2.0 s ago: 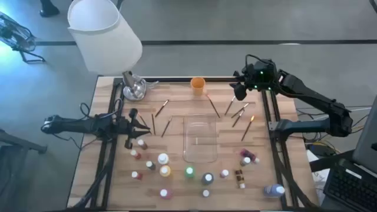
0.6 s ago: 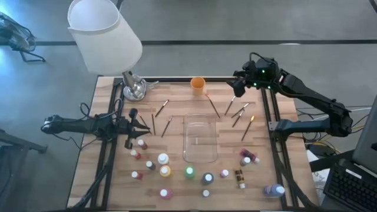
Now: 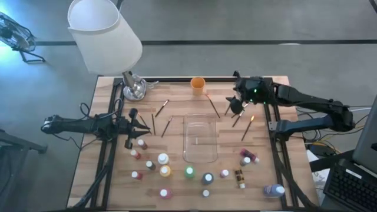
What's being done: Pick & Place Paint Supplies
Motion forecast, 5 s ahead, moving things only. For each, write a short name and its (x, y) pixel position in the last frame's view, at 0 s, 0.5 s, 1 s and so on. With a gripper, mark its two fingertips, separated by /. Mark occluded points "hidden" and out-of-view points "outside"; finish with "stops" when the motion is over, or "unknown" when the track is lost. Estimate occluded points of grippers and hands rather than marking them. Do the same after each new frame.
robot's right gripper: (227, 98)/(233, 90) (228, 93)/(234, 87) (214, 99)/(219, 93) (207, 98)/(214, 91) (206, 96)/(211, 90) stops

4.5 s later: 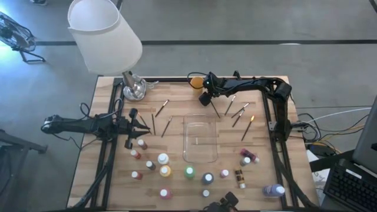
orange-tipped paintbrush: (213, 106) (214, 106) (215, 106) (221, 102) (217, 93) (207, 83) (200, 76) (198, 77) (196, 78) stops
robot's right gripper: (204, 96)/(209, 91) (206, 96)/(209, 93) (208, 95)/(209, 94) (214, 92)/(214, 92) (215, 84)/(215, 84) (200, 75)/(200, 75) (193, 63)/(193, 63) (196, 64)/(196, 64) (193, 68)/(193, 68) stops

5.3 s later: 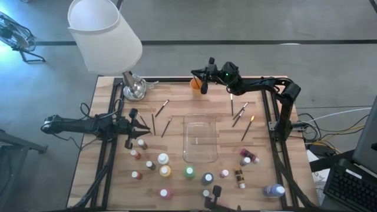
robot's right gripper: (191, 71)/(191, 71) (191, 74)/(191, 74) (191, 78)/(191, 78) (192, 80)/(192, 79) (194, 77)/(195, 73) (216, 86)/(218, 82) (213, 91)/(213, 90) (208, 92)/(209, 90) (210, 91)/(211, 90) (225, 93)/(227, 92) (227, 92)/(232, 91)

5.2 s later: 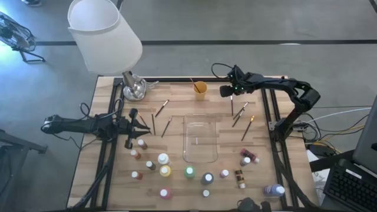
thin black paintbrush: (232, 105) (232, 105) (232, 105) (232, 105) (232, 105) (233, 105) (232, 100) (228, 93) (214, 79) (201, 75) (202, 81)
robot's right gripper: (227, 93)/(232, 92) (231, 88)/(236, 88) (229, 91)/(233, 91) (228, 95)/(233, 95) (231, 94)/(232, 94) (231, 94)/(232, 94) (228, 88)/(228, 88) (222, 81)/(222, 81) (208, 65)/(208, 65) (199, 65)/(199, 65) (202, 71)/(202, 71)

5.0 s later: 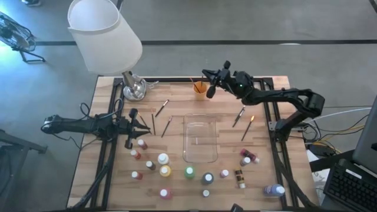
robot's right gripper: (202, 71)/(202, 71) (198, 75)/(198, 75) (197, 78)/(197, 78) (197, 81)/(197, 81) (198, 83)/(199, 82) (197, 80)/(200, 75) (214, 78)/(218, 74) (233, 92)/(239, 88) (242, 98)/(249, 98) (243, 103)/(250, 104) (242, 102)/(247, 103)

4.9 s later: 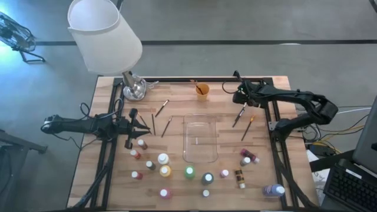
black paintbrush with silver ferrule: (242, 111) (242, 111) (242, 111) (242, 112) (243, 111) (240, 110) (236, 108) (230, 108) (226, 108) (223, 107) (221, 108)
short black paintbrush: (239, 118) (239, 118) (239, 118) (244, 121) stops
robot's right gripper: (243, 102)/(249, 103) (243, 103)/(248, 104) (244, 103)/(248, 103) (245, 102)/(246, 102) (244, 101)/(245, 101) (239, 98)/(239, 98) (234, 96)/(234, 96) (227, 95)/(227, 95) (223, 95)/(223, 95) stops

